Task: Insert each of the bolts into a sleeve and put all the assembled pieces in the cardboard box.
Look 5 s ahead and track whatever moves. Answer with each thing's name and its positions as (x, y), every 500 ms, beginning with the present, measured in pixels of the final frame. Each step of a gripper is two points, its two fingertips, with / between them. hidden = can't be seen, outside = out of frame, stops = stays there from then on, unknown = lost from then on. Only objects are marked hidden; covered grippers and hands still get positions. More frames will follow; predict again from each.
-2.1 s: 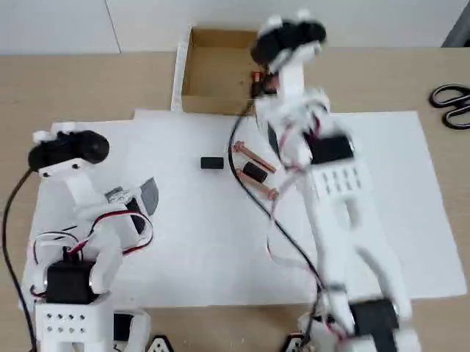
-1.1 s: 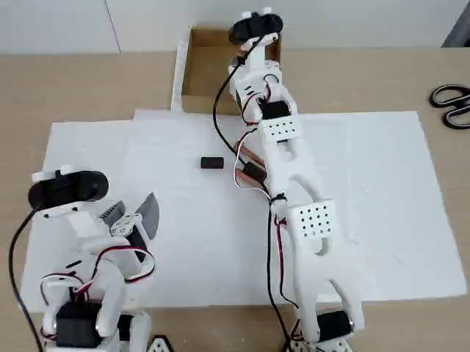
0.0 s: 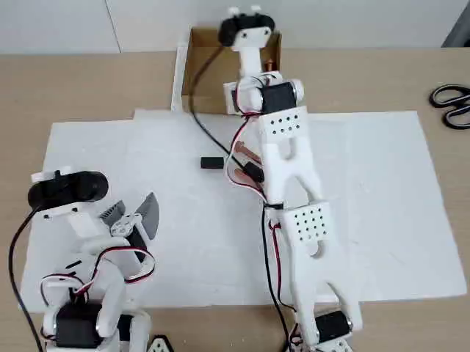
right gripper: (240, 96)/(265, 92) (222, 122)/(246, 111) (228, 142)/(249, 130) (227, 152)/(247, 140) (208, 166)/(219, 147) (208, 168)/(216, 151) (209, 168)/(216, 154) (234, 160)/(242, 151) (294, 140)/(308, 139) (310, 157)/(324, 158) (305, 167)/(319, 169)

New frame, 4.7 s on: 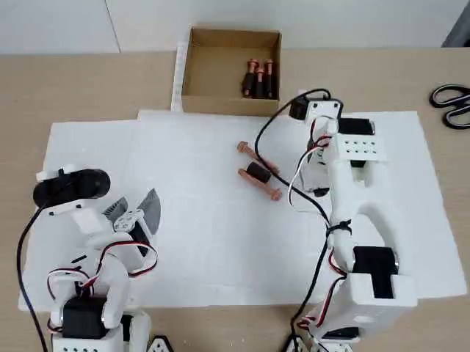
left gripper: (124, 197)/(154, 188) (125, 199)/(155, 191) (125, 199)/(155, 191) (125, 199)/(155, 191) (125, 199)/(155, 191) (124, 199)/(154, 192) (135, 179)/(164, 174) (187, 149)/(214, 148) (223, 148)/(245, 140) (232, 155)/(252, 145) (242, 158)/(261, 149)
right gripper: (308, 161)/(322, 163) (303, 170)/(316, 172) (300, 171)/(314, 173) (297, 172)/(311, 173) (297, 172)/(311, 174) (297, 166)/(311, 167) (317, 158)/(331, 160) (354, 153)/(368, 157) (366, 157)/(380, 161) (365, 160)/(380, 164) (364, 161)/(379, 165)

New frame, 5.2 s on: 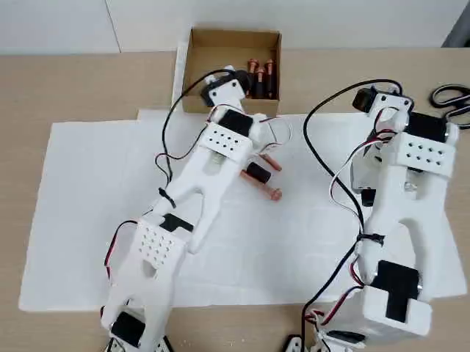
copper-coloured bolt: (262, 155) (260, 157) (259, 158) (259, 159) (258, 158) (262, 144) (222, 144) (177, 162) (170, 185) (169, 184) (161, 178)
copper-coloured bolt: (261, 185) (261, 185) (261, 185) (248, 191) (217, 205) stops
left gripper: (246, 159)/(264, 150) (244, 156)/(264, 147) (243, 160)/(263, 152) (245, 161)/(262, 154) (251, 155)/(259, 152) (256, 136)/(264, 134) (219, 133)/(228, 133) (175, 149)/(185, 150) (169, 169)/(178, 171) (170, 169)/(179, 171) (161, 161)/(171, 163)
right gripper: (364, 161)/(379, 166) (364, 161)/(379, 166) (364, 162)/(379, 166) (362, 164)/(377, 169) (359, 170)/(374, 174) (359, 170)/(374, 175) (354, 171)/(369, 175) (346, 171)/(361, 175) (343, 173)/(358, 176) (343, 173)/(358, 176) (350, 179)/(367, 181)

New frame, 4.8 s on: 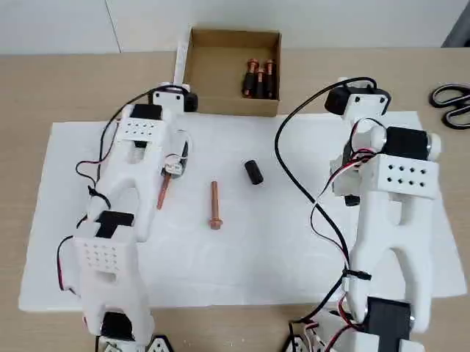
black sleeve: hidden hidden hidden hidden (283, 185) (275, 188) (266, 192) (259, 195) stops
copper-coloured bolt: (165, 184) (155, 169) (173, 170) (188, 170) (195, 163) (206, 148) (222, 135) (253, 142) (248, 154) (251, 156) (253, 159)
left gripper: (165, 168)/(175, 170) (156, 150)/(166, 153) (175, 150)/(185, 154) (190, 149)/(201, 153) (191, 143)/(202, 144) (200, 131)/(213, 130) (215, 119)/(230, 118) (245, 123)/(260, 122) (235, 134)/(250, 133) (239, 136)/(254, 135) (241, 140)/(257, 138)
right gripper: (343, 173)/(358, 176) (361, 188)/(379, 189) (328, 196)/(345, 193) (298, 200)/(315, 194) (277, 185)/(295, 181) (265, 186)/(285, 181) (256, 190)/(276, 184) (250, 194)/(269, 187) stops

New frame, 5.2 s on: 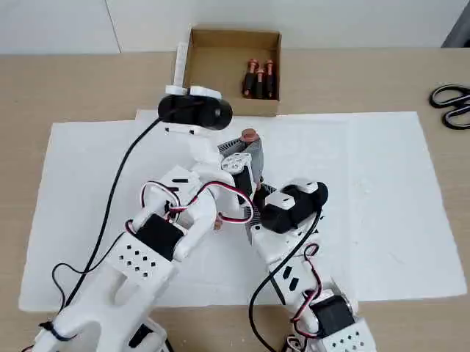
black sleeve: (259, 196) (258, 197) (258, 198) hidden hidden (261, 199) (261, 197) (276, 193) hidden hidden hidden
copper-coloured bolt: (254, 160) (254, 164) (255, 176) (256, 186) (256, 196) (261, 200) (261, 199) (276, 193) hidden hidden hidden
left gripper: (242, 141)/(258, 139) (245, 145)/(260, 144) (248, 159)/(262, 158) (247, 170)/(262, 170) (245, 183)/(263, 185) (233, 184)/(266, 195) (196, 162)/(240, 163) (131, 158)/(171, 156) (102, 158)/(139, 154) (104, 161)/(140, 158) (105, 164)/(141, 161)
right gripper: (250, 194)/(268, 188) (249, 196)/(267, 189) (249, 197)/(267, 190) (249, 197)/(267, 191) (248, 198)/(266, 191) (251, 197)/(269, 190) (251, 195)/(270, 189) (267, 191)/(286, 185) (270, 138)/(288, 132) (258, 74)/(274, 70) (236, 73)/(252, 69)

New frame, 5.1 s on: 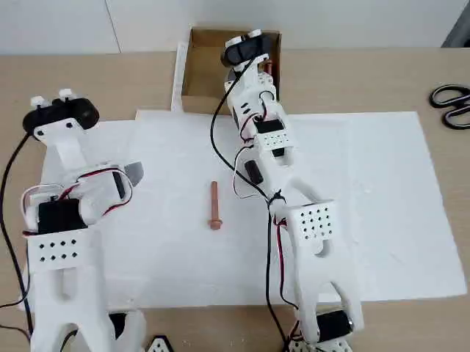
black sleeve: hidden (220, 81) (216, 82) (221, 82) hidden hidden hidden (234, 84) stops
copper-coloured bolt: hidden (220, 84) (215, 87) (220, 87) hidden hidden hidden (232, 88) stops
left gripper: (105, 164)/(141, 162) (105, 164)/(141, 162) (106, 166)/(142, 164) (110, 174)/(145, 174) (112, 178)/(146, 179) (113, 179)/(146, 180) (113, 180)/(147, 181) (113, 180)/(147, 182) (114, 182)/(148, 183) stops
right gripper: (230, 73)/(246, 69) (230, 72)/(255, 65) (241, 83)/(266, 78) (250, 112)/(273, 106) (239, 139)/(262, 132) (236, 152)/(258, 145) (235, 161)/(257, 155) (234, 169)/(256, 164) (239, 167)/(257, 164) (250, 153)/(265, 150) (259, 136)/(275, 133)

